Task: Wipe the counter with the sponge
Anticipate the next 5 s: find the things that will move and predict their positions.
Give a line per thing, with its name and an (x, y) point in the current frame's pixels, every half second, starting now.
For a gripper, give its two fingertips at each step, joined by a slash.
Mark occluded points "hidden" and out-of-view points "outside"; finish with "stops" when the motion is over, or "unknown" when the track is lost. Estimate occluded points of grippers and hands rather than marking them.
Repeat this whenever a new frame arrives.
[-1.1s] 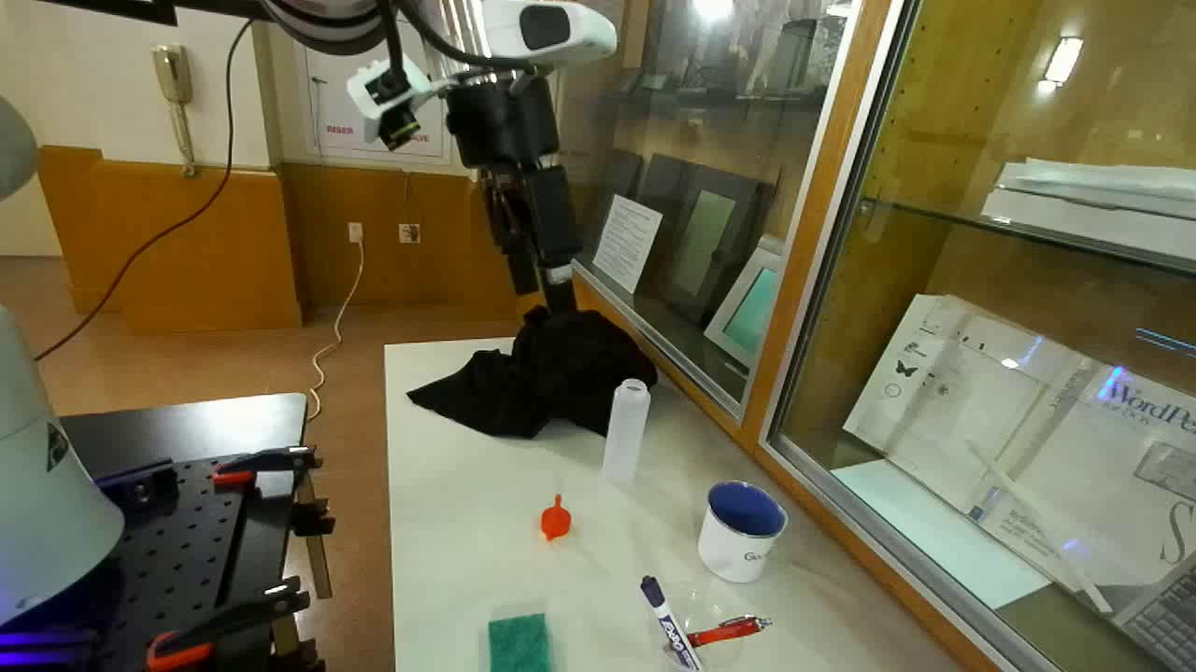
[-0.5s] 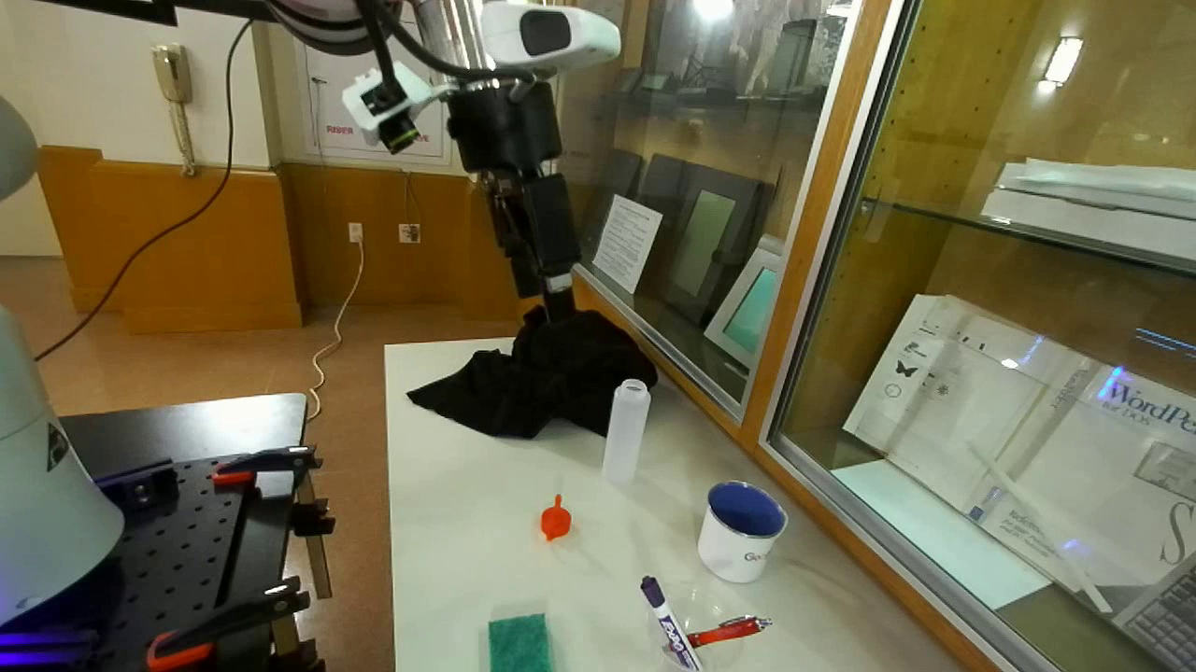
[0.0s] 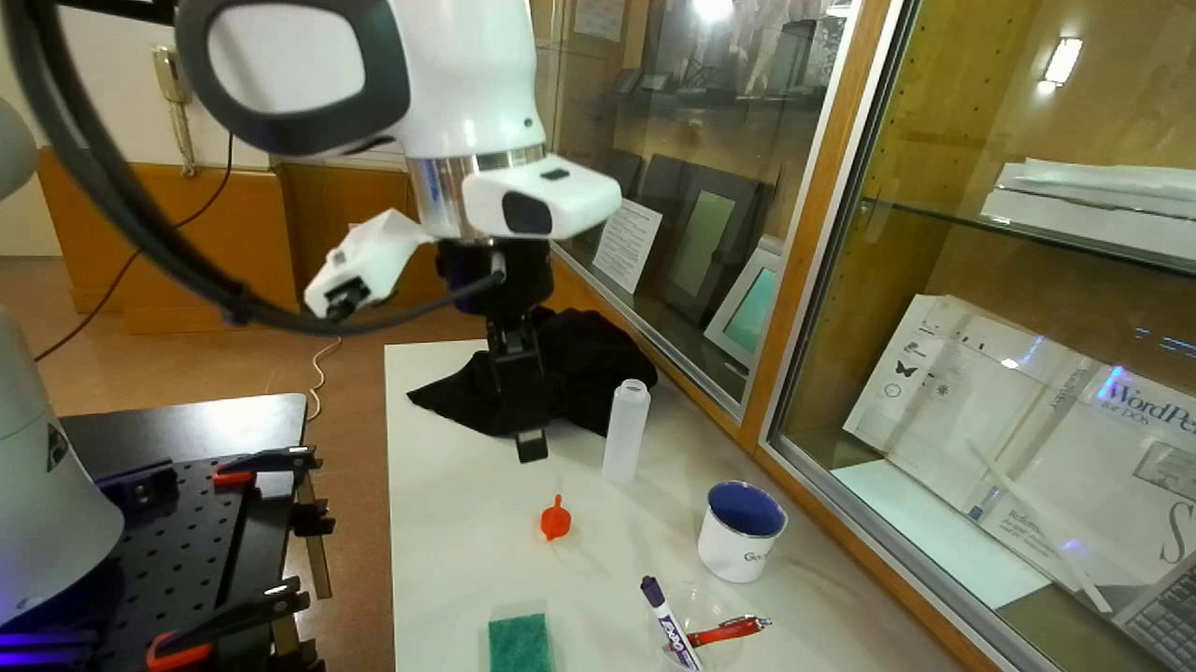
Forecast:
green sponge: (520, 651) (520, 651) (520, 651) (520, 651) (520, 651) (520, 651) (523, 651) (533, 646) (543, 598) (542, 548) (535, 583)
gripper: (540, 450)/(525, 392) (514, 584)/(509, 500) (516, 639)/(512, 551) (512, 665)/(516, 573) outside/(527, 586) outside/(530, 606) outside/(529, 639) (536, 664)/(536, 653) (555, 614)/(554, 607) (545, 545)/(543, 540) (542, 581)/(542, 575)

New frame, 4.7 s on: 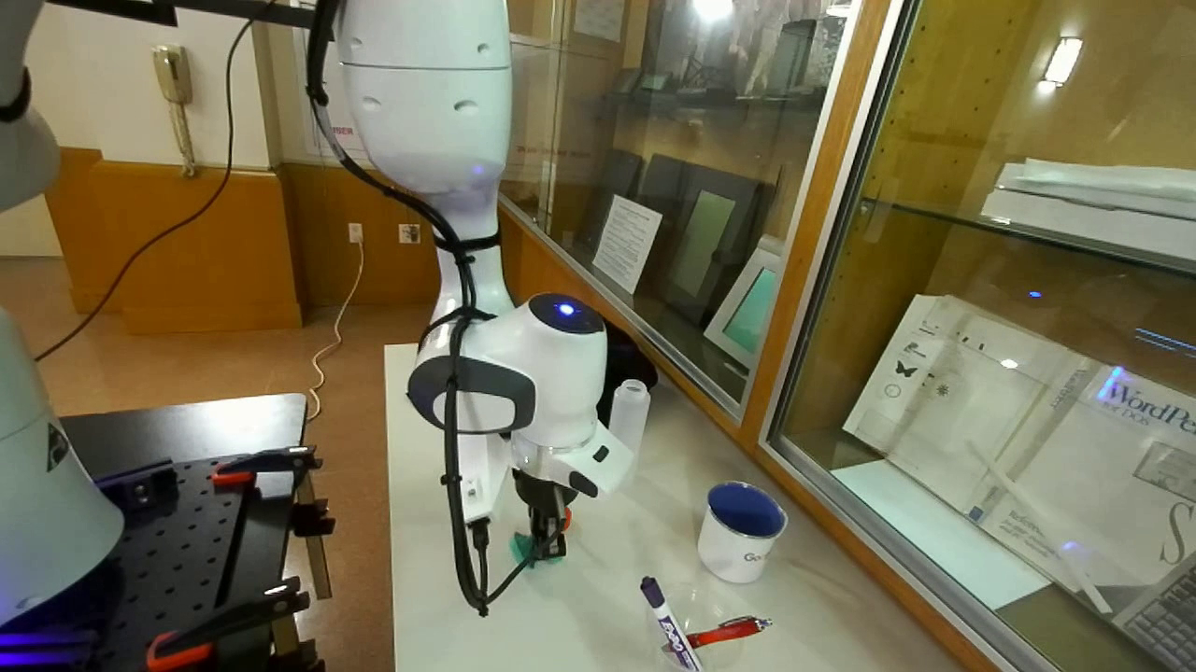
green sponge: (538, 549) (533, 600) hidden hidden (506, 611) (502, 591) (498, 571) (465, 639) (484, 644) (531, 604) (543, 591)
gripper: (543, 555)/(542, 550) (538, 605)/(538, 599) outside outside (510, 614)/(509, 607) (502, 555)/(501, 549) (502, 561)/(500, 555) (474, 645)/(474, 637) outside (537, 613)/(537, 605) (554, 600)/(554, 583)

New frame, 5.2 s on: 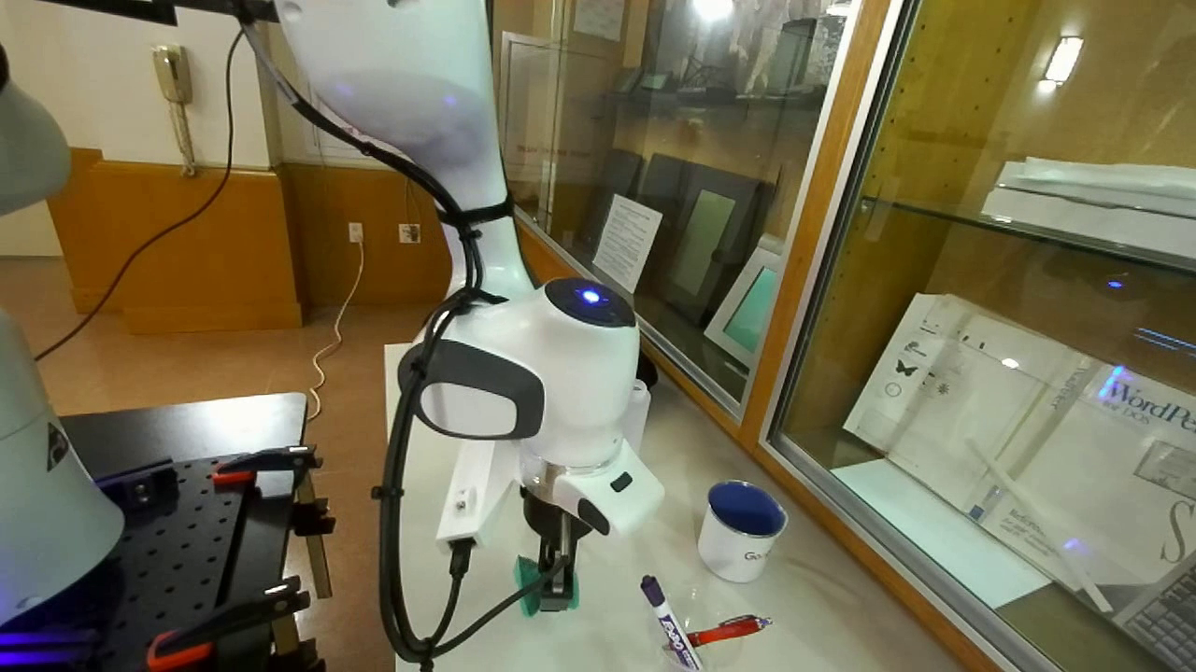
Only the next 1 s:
gripper: (553, 607)/(553, 572) (554, 622)/(555, 549) (552, 619)/(552, 546)

